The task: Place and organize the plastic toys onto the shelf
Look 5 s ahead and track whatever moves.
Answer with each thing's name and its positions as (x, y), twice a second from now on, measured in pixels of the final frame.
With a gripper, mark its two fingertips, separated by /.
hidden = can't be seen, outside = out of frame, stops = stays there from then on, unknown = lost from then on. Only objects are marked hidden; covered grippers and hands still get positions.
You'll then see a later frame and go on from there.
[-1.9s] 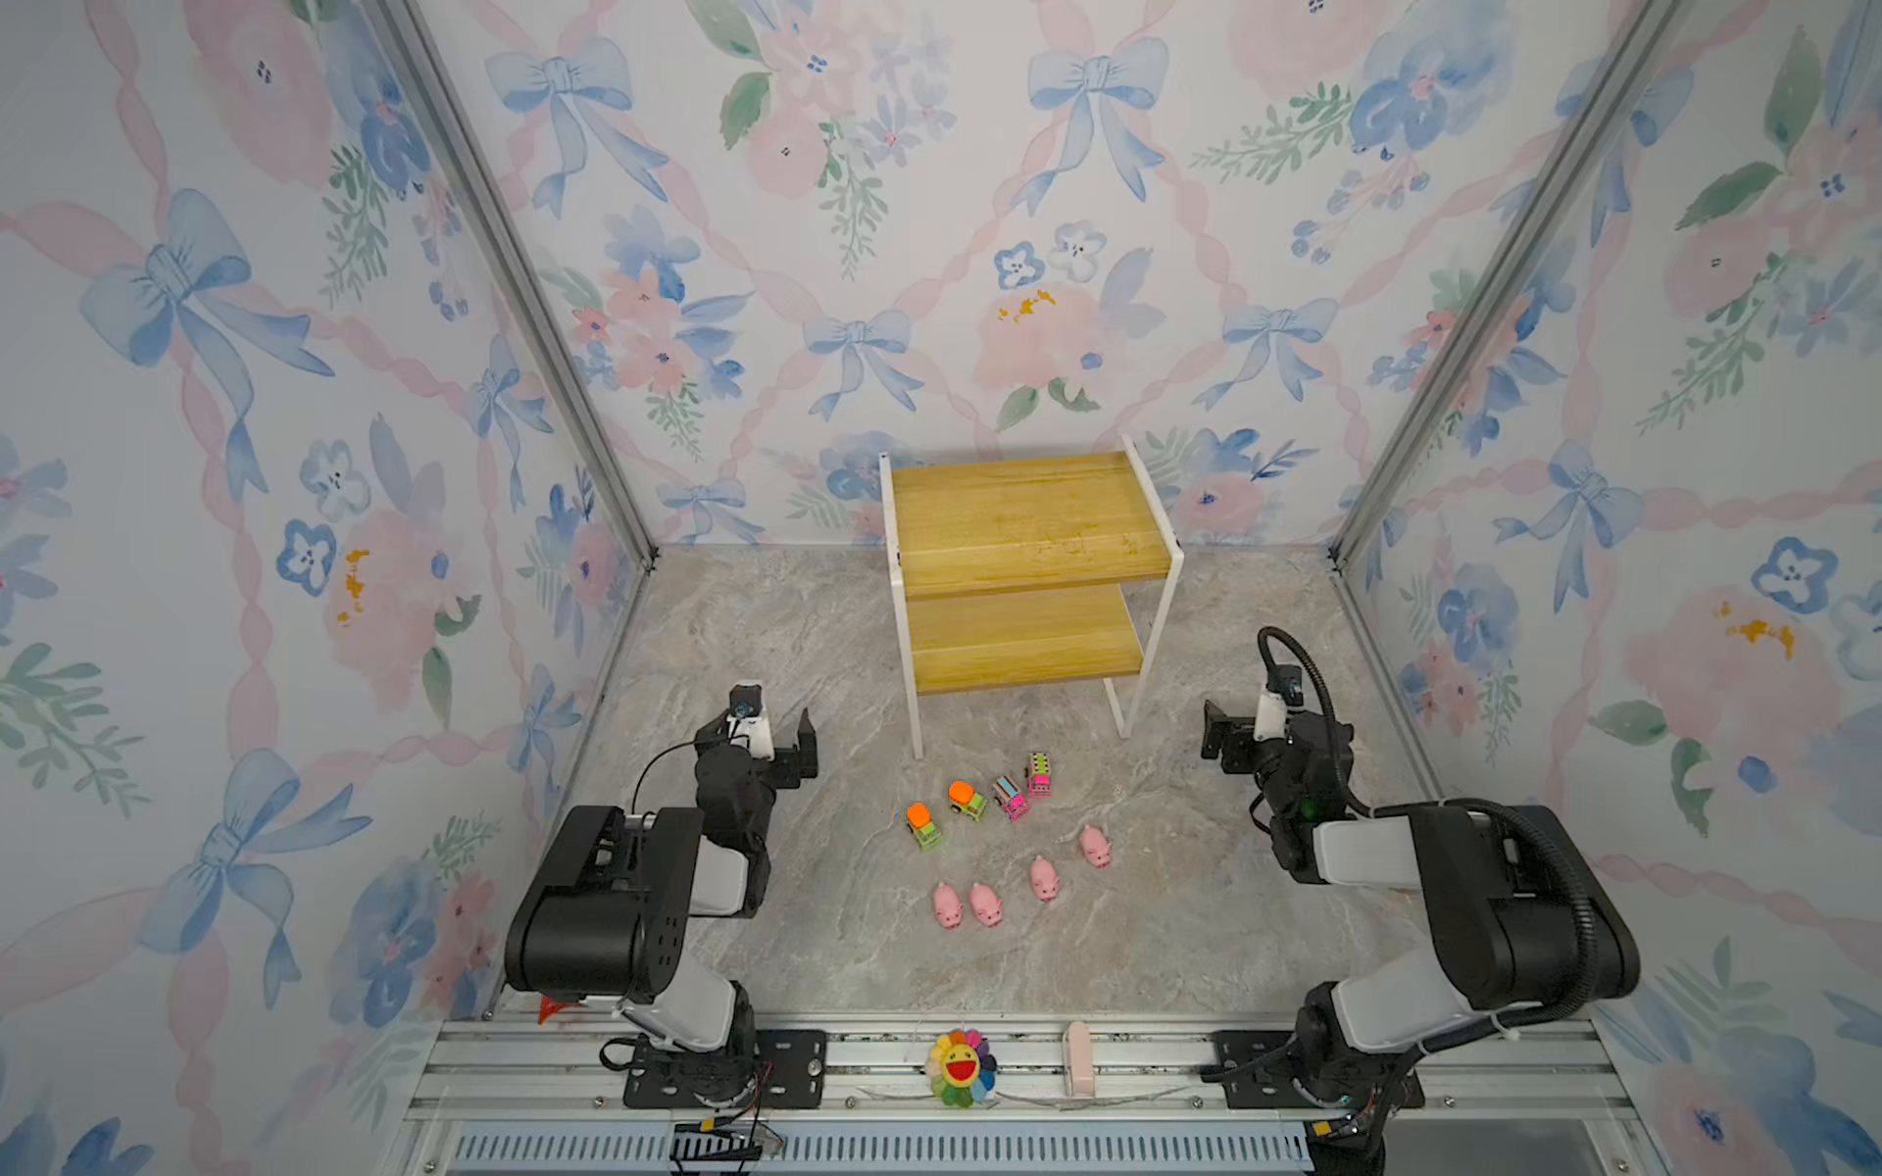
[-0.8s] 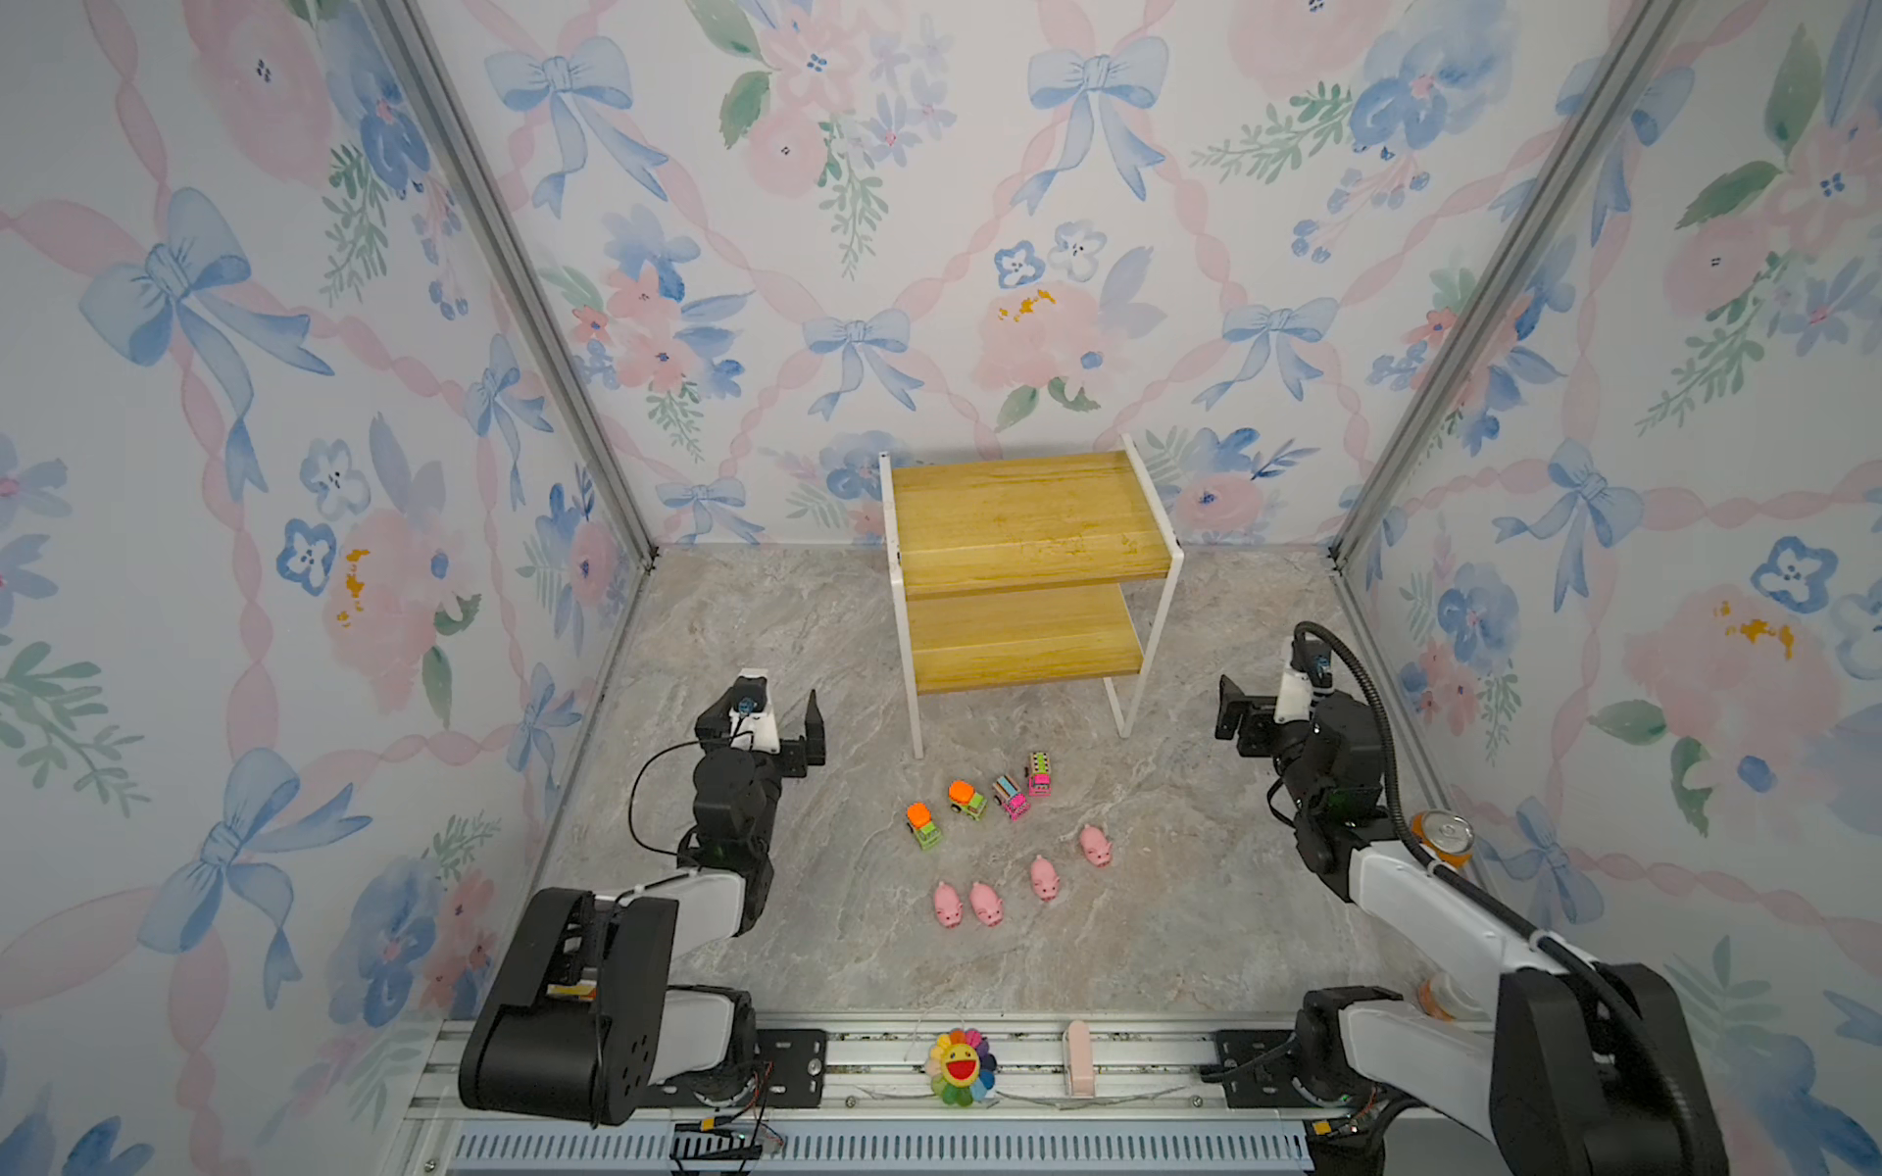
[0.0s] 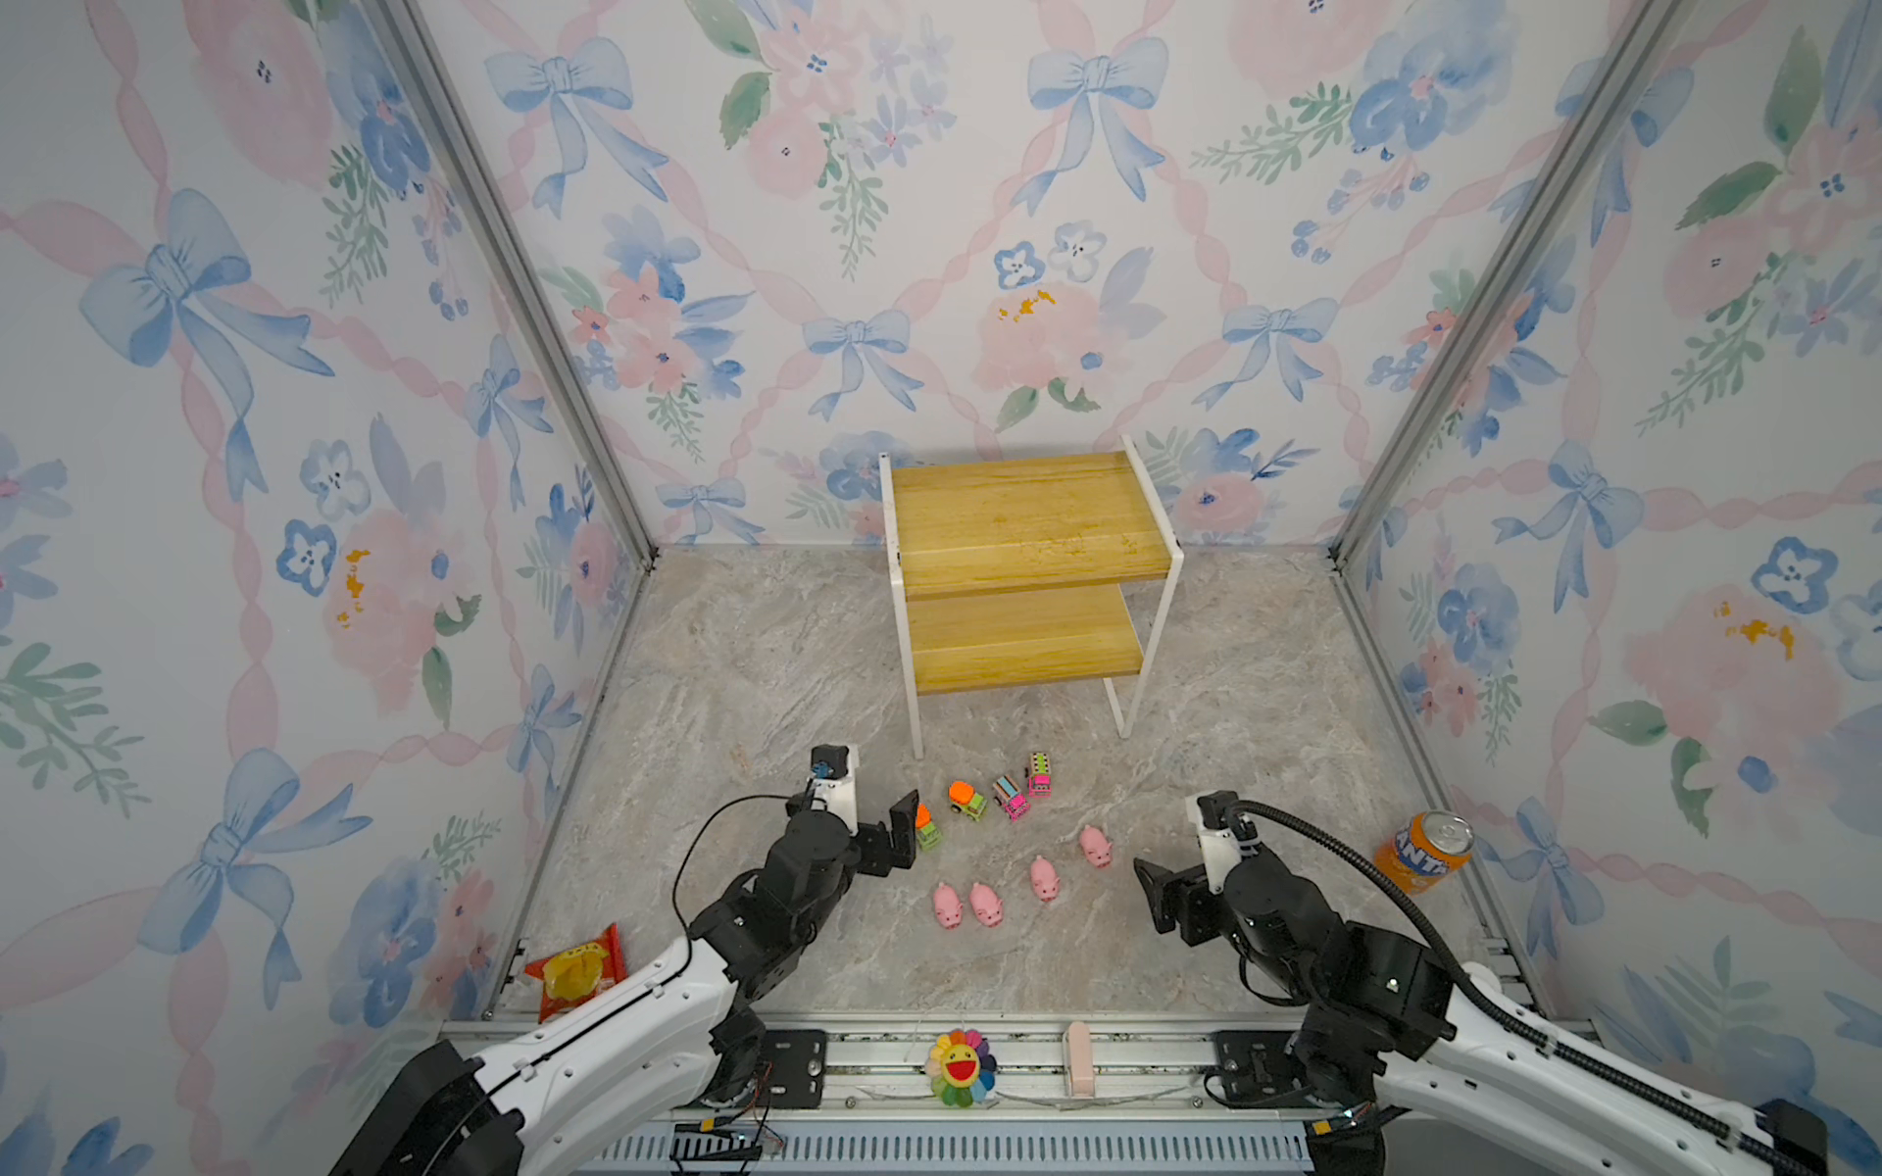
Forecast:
pink toy pig: (1094, 847) (1094, 847) (1094, 847) (1094, 847) (1094, 847) (1094, 847) (1096, 844) (1094, 843) (1094, 841) (1094, 845) (1109, 804)
right gripper: (1132, 858)/(1223, 844) (1107, 865)/(1181, 845) (1089, 869)/(1147, 846) (1083, 864)/(1134, 840) (1074, 854)/(1122, 833) (1076, 850)/(1120, 832) (1081, 847)/(1118, 832) (1076, 843)/(1111, 832) (1076, 841)/(1109, 830) (1076, 847)/(1111, 833) (1094, 809)/(1127, 794)

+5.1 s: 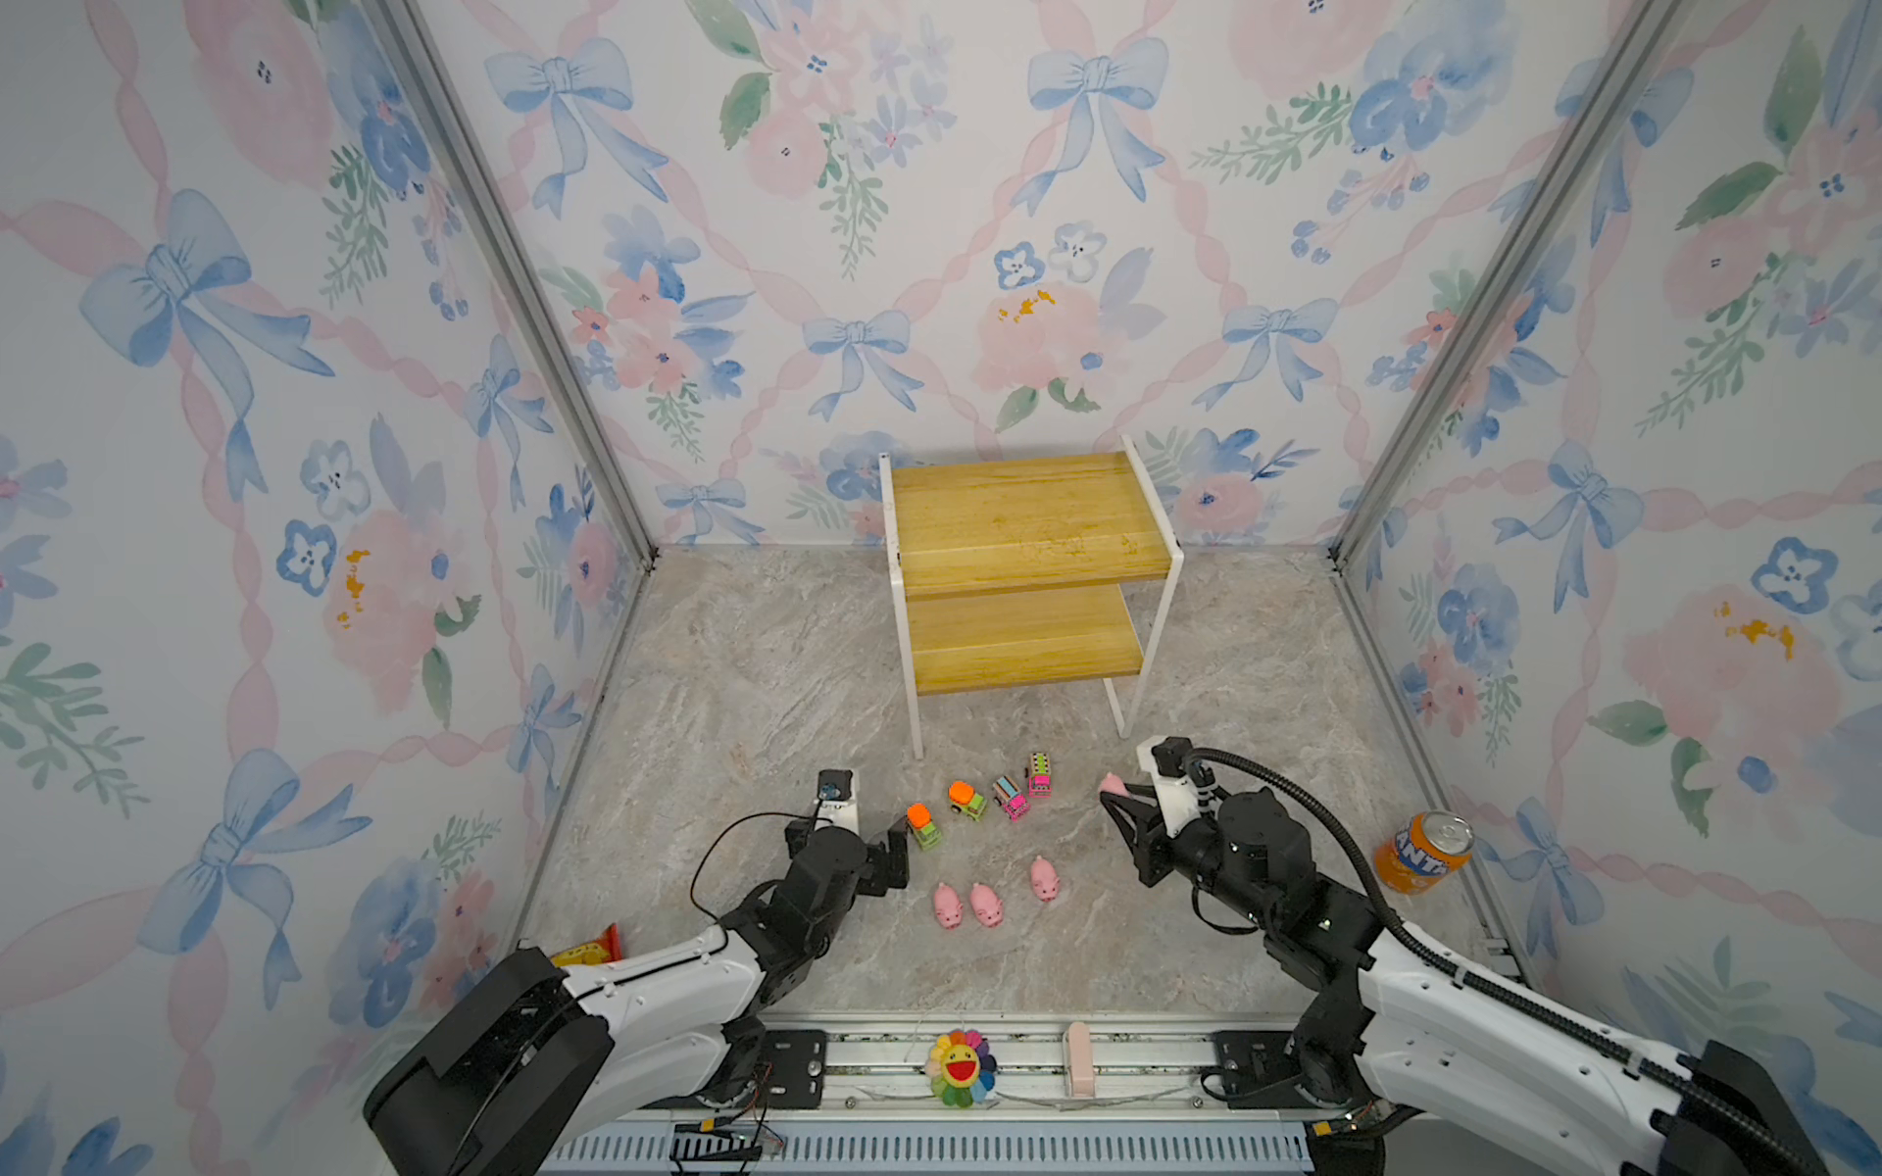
pink toy pig: (1115, 788) (1110, 716) (1104, 676) (1102, 655) (1098, 647) stops
right gripper: (1100, 794)/(1132, 779) (1095, 719)/(1127, 707) (1089, 678)/(1122, 668) (1085, 655)/(1120, 646) (1081, 648)/(1116, 642) (1077, 639)/(1109, 633) (1074, 638)/(1106, 632) (1070, 638)/(1106, 632) (1068, 640)/(1106, 632) (1073, 648)/(1116, 638) (1090, 669)/(1137, 657)

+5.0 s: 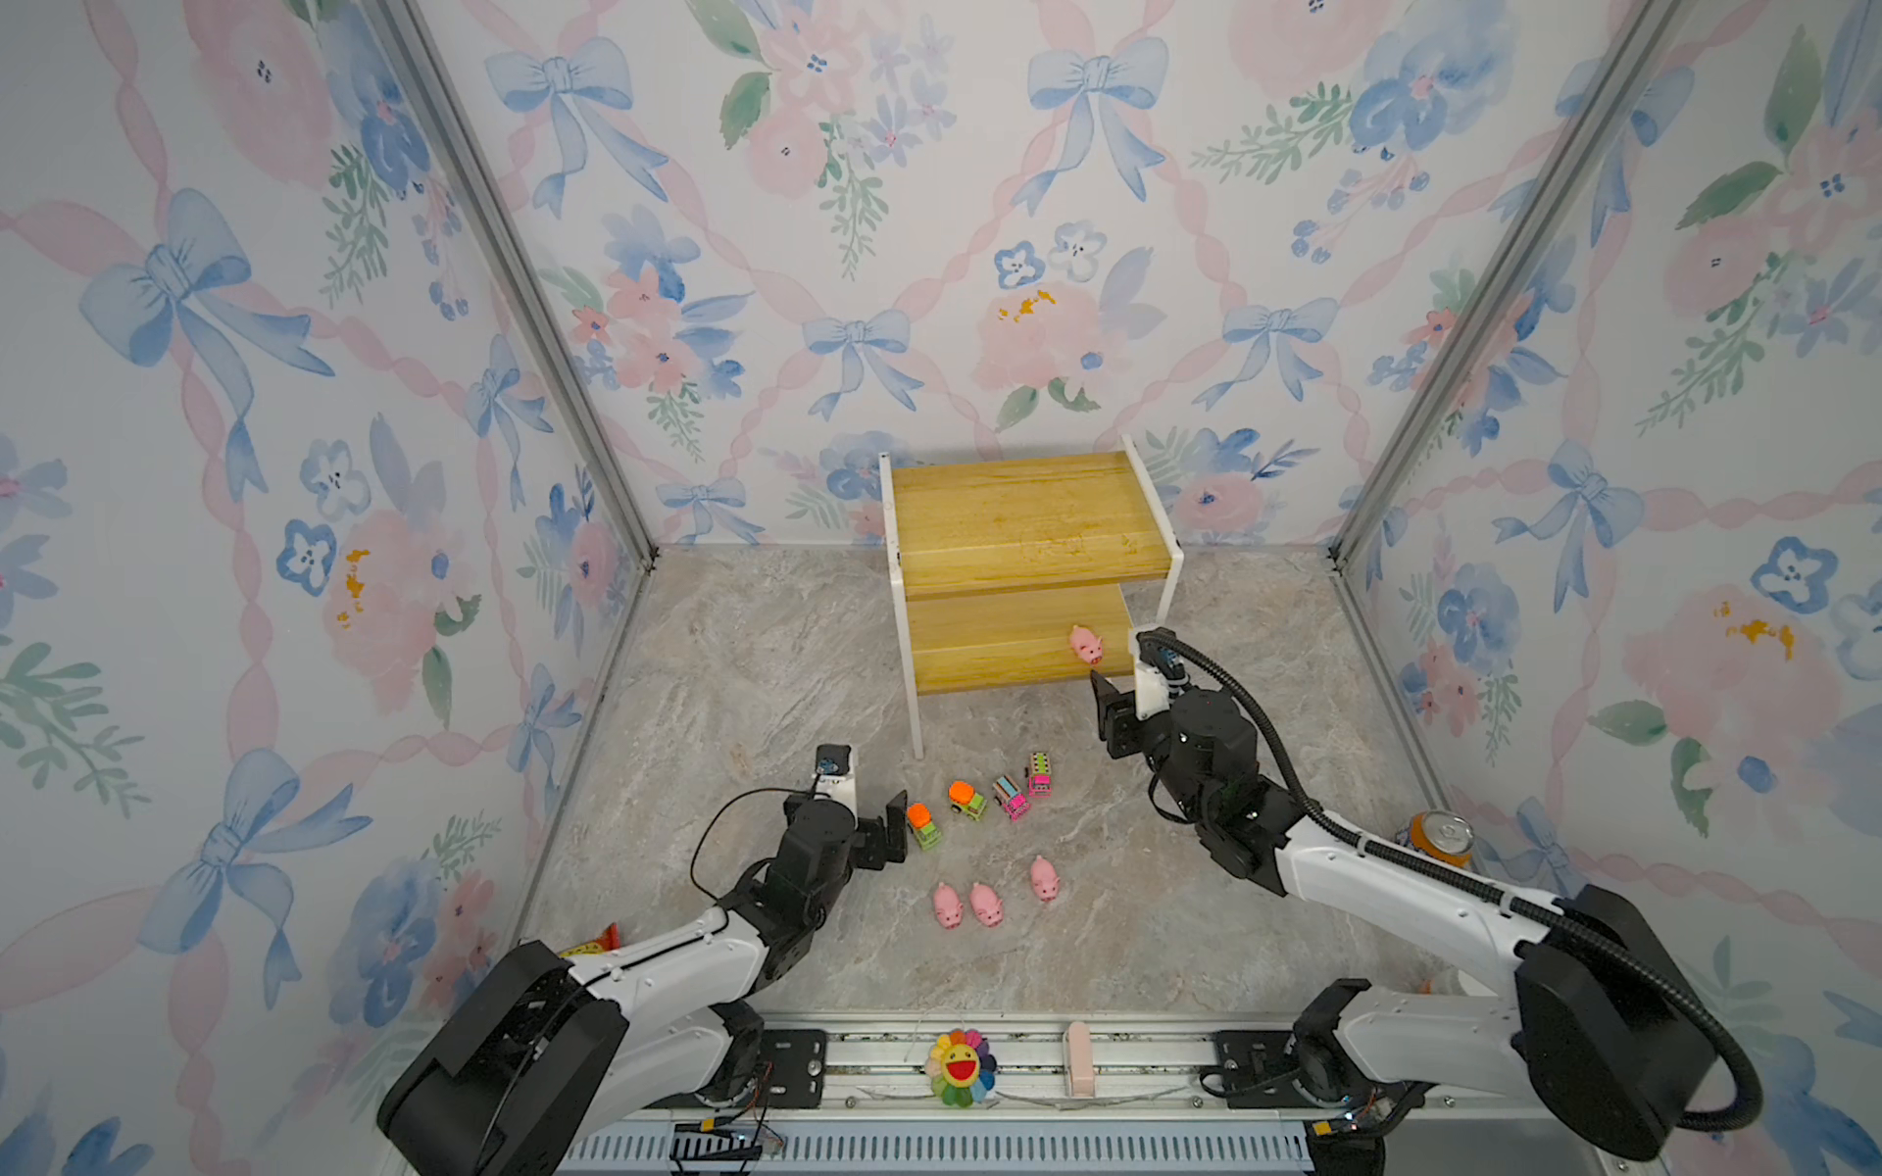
pink toy pig: (1044, 876) (1044, 876) (1044, 876) (1044, 876) (1044, 876) (1044, 873) (1044, 869) (1046, 857) (1056, 817) (1054, 703) (1047, 676)
right gripper: (1091, 670)/(1138, 659) (1103, 808)/(1150, 785) (1076, 873)/(1116, 848) (1050, 900)/(1088, 876) (1035, 894)/(1075, 872) (1031, 884)/(1067, 865) (1032, 879)/(1063, 861) (1035, 869)/(1064, 852) (1044, 832)/(1073, 814) (1042, 717)/(1072, 700) (1035, 688)/(1064, 673)

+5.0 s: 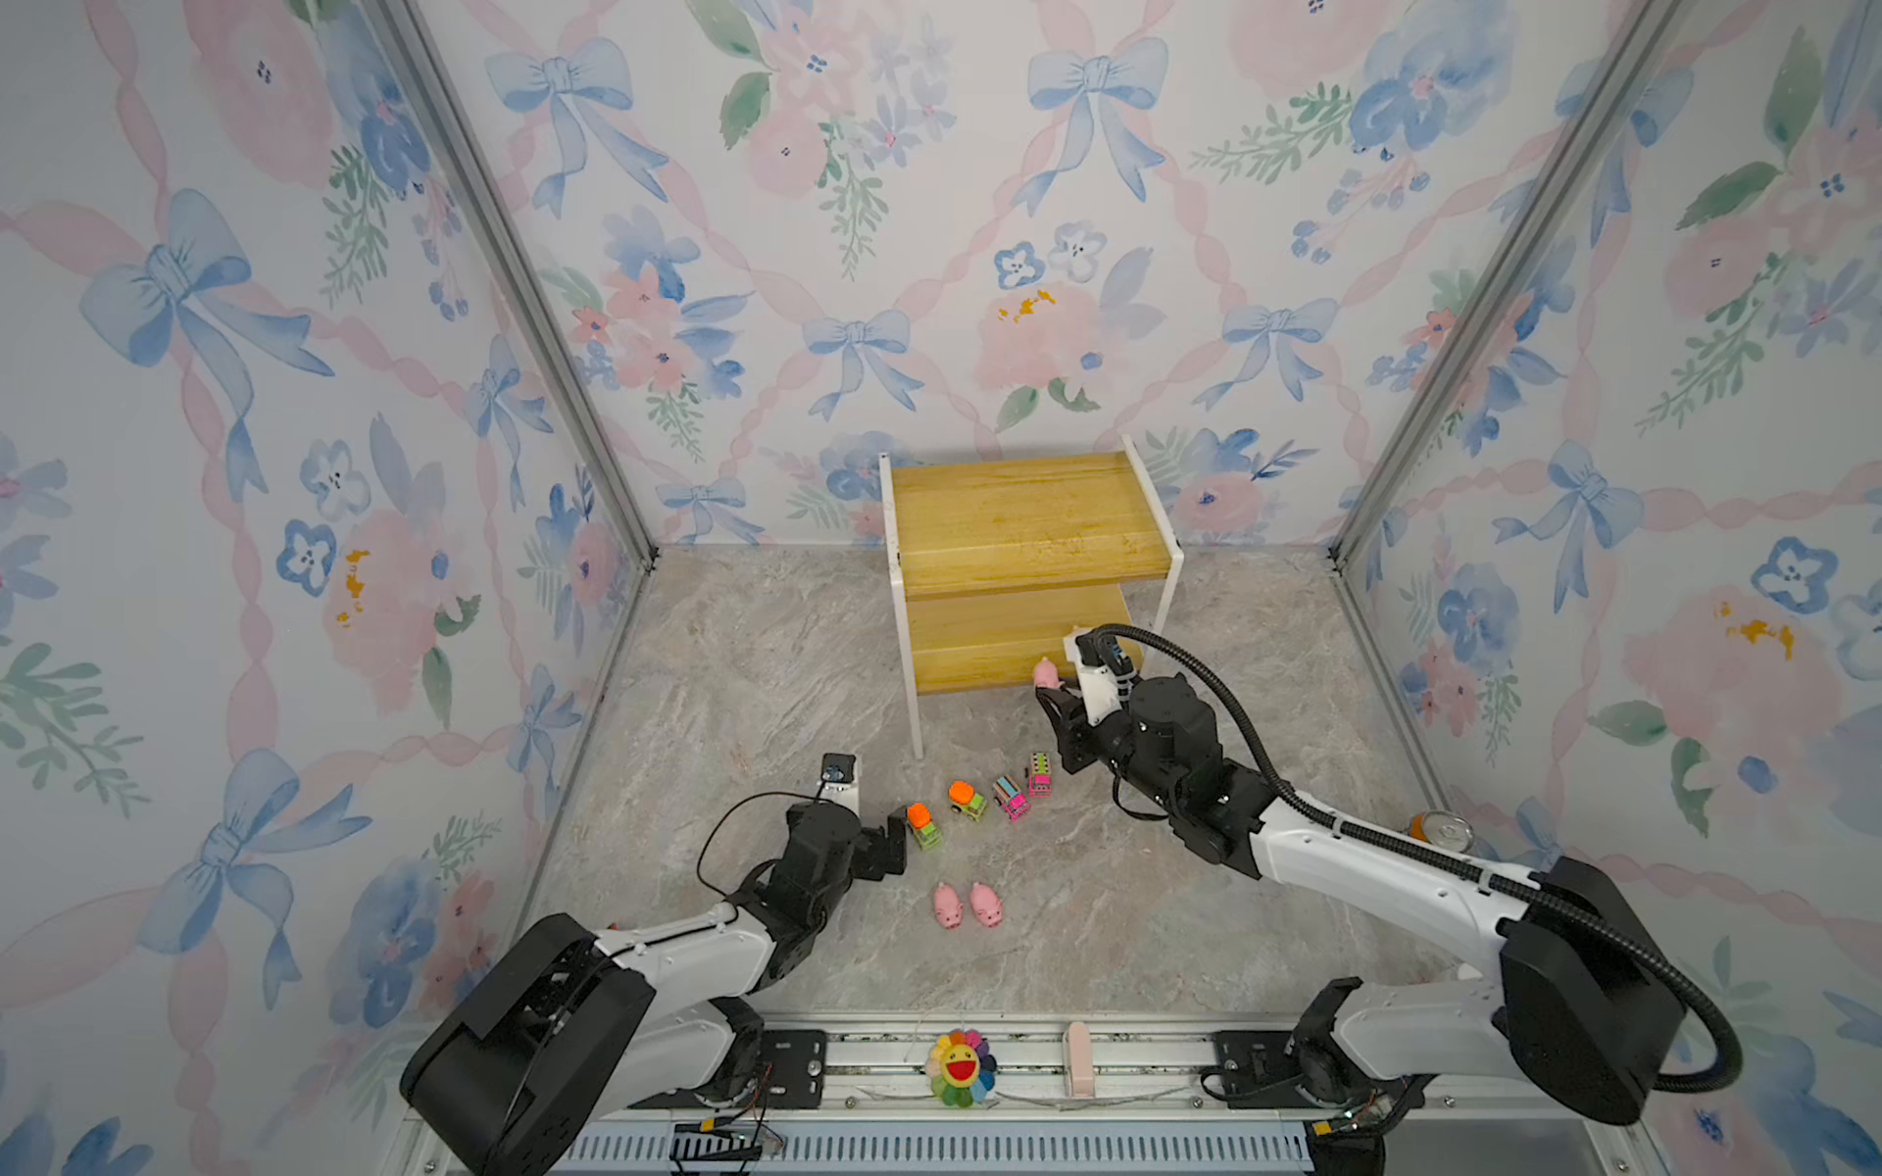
pink toy pig: (1047, 676) (1040, 655) stops
right gripper: (1035, 688)/(1064, 673) (1025, 667)/(1058, 652) (1017, 657)/(1049, 646) (1017, 656)/(1047, 644) (1016, 656)/(1047, 645) (1016, 654)/(1047, 646) (1016, 651)/(1047, 644) (1013, 650)/(1049, 644) (1013, 651)/(1054, 645) (1020, 660)/(1062, 652) (1032, 708)/(1076, 695)

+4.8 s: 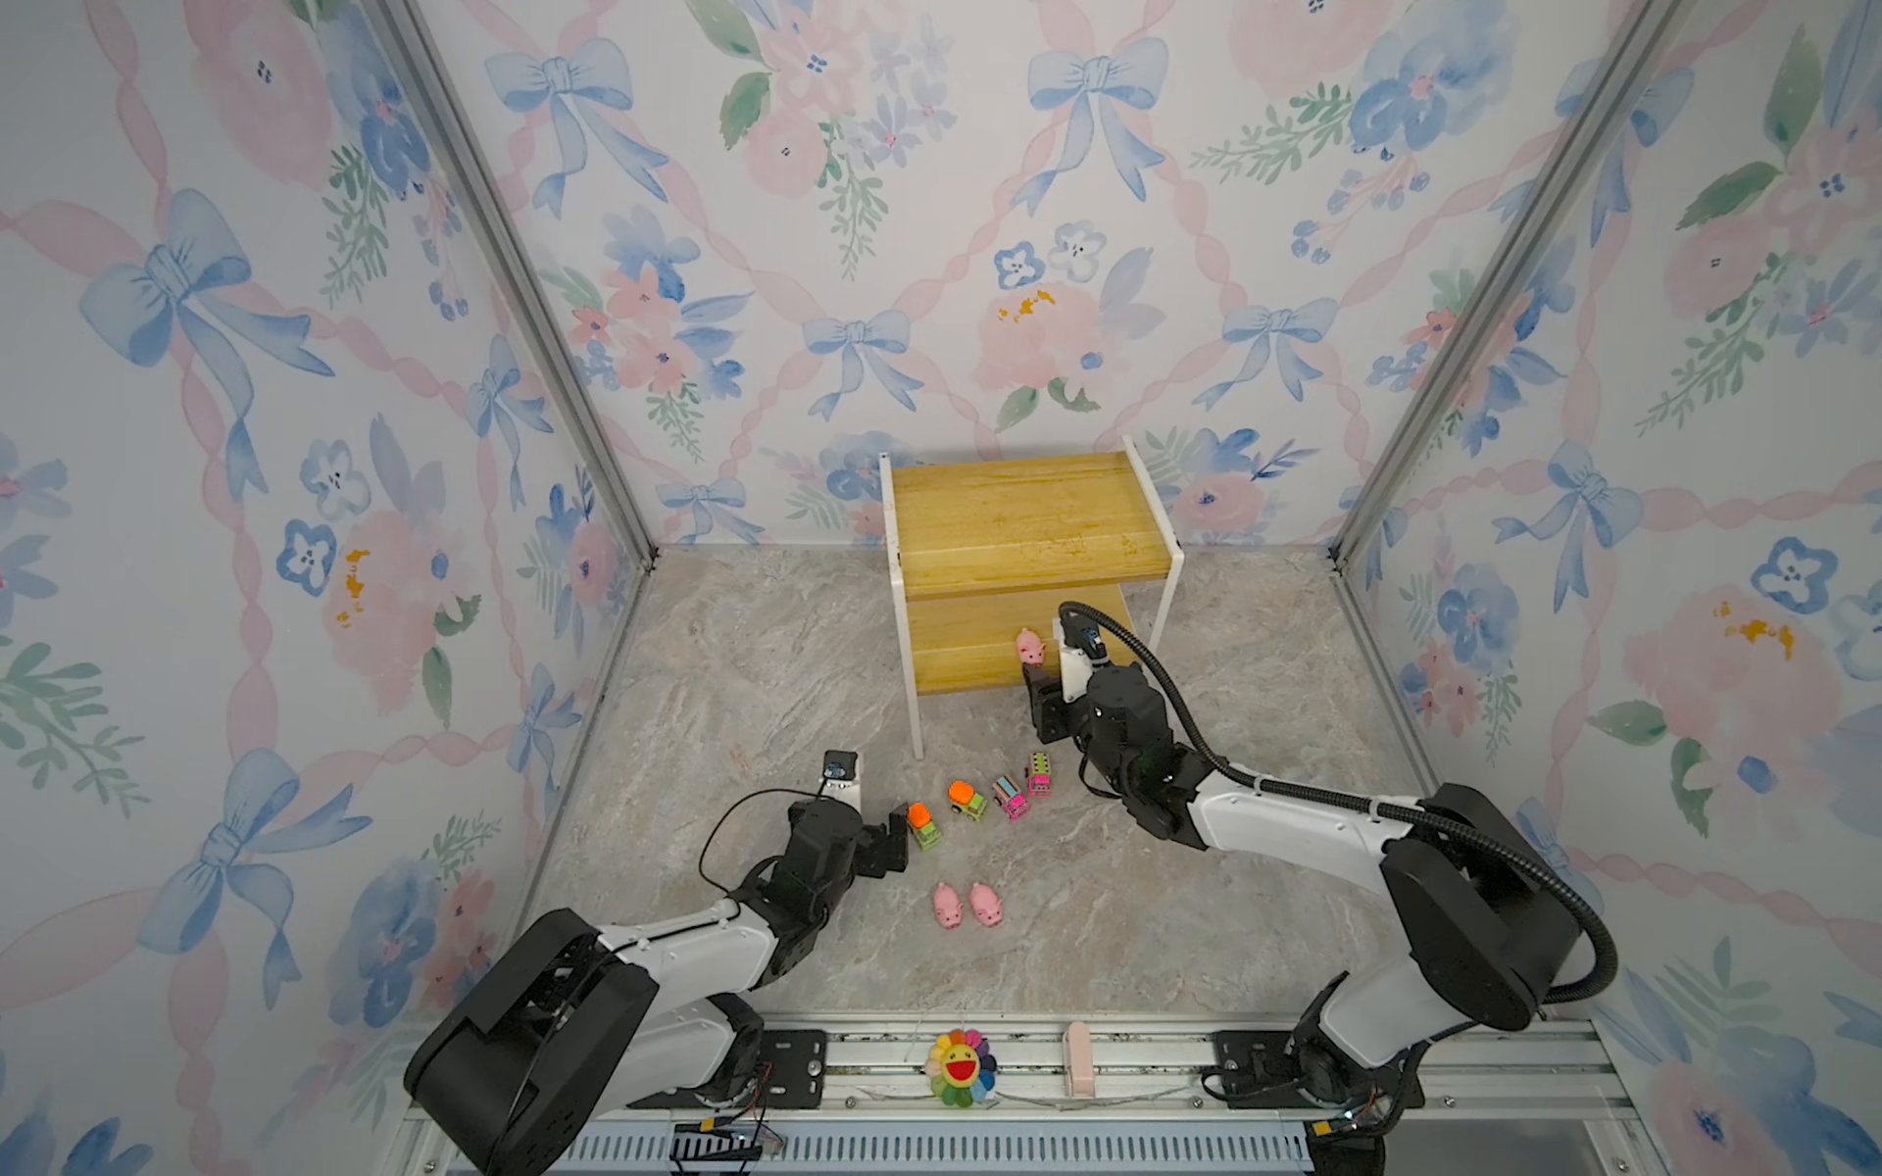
pink toy pig: (985, 903) (985, 903) (985, 903) (985, 903) (985, 903) (985, 903) (985, 897) (987, 889) (983, 846) (989, 733) (988, 654)
right gripper: (1023, 667)/(1067, 659) (1044, 768)/(1088, 749) (1042, 880)/(1081, 855) (1010, 921)/(1046, 893) (989, 928)/(1024, 899) (975, 921)/(1013, 894) (972, 910)/(1005, 887) (978, 903)/(1004, 882) (976, 862)/(1001, 842) (976, 748)/(1006, 731) (974, 666)/(1005, 655)

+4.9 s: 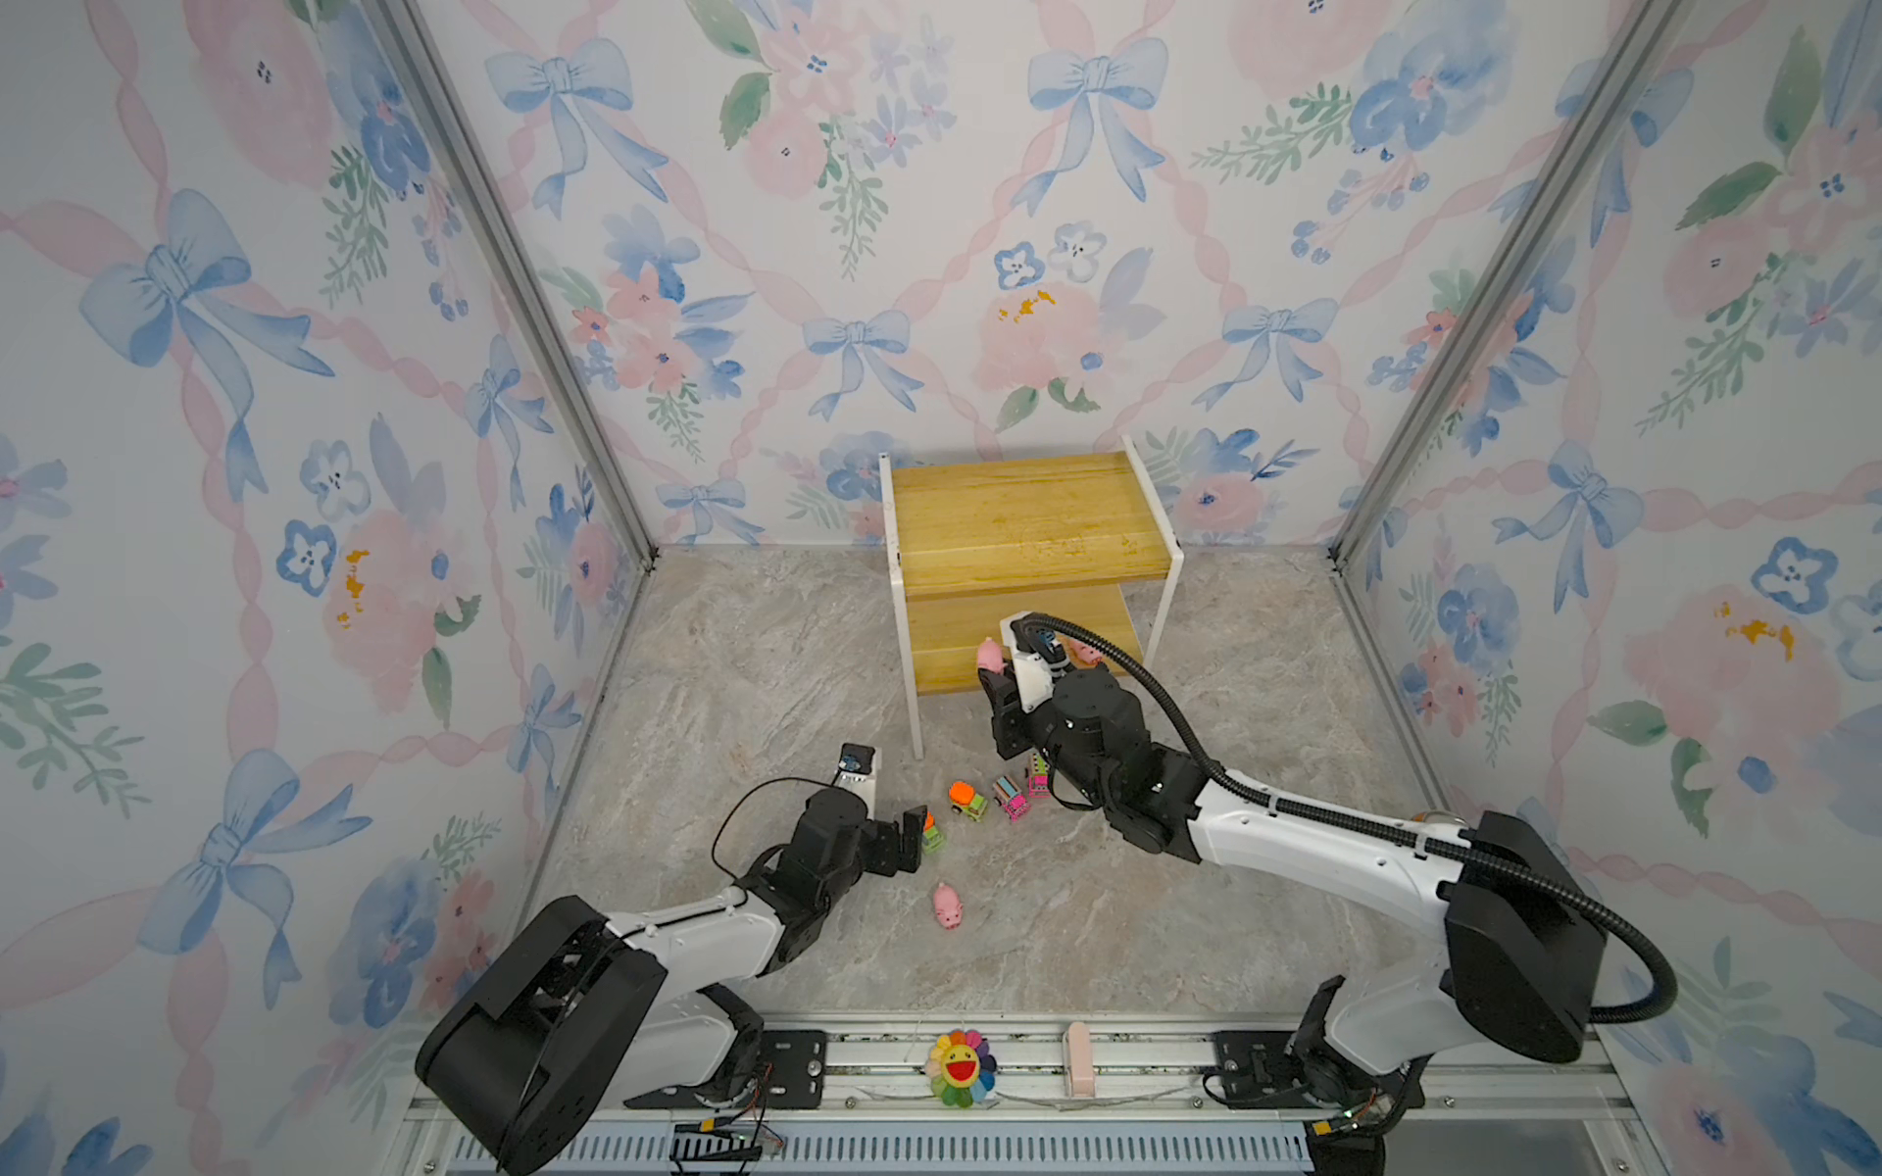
right gripper: (976, 667)/(1009, 656) (963, 660)/(993, 650) (962, 658)/(992, 649) (962, 656)/(993, 648) (961, 656)/(995, 647) (959, 656)/(996, 647) (963, 663)/(1003, 653) (972, 714)/(1014, 698) (965, 858)/(1006, 832) (949, 950)/(987, 920) (938, 930)/(977, 903)

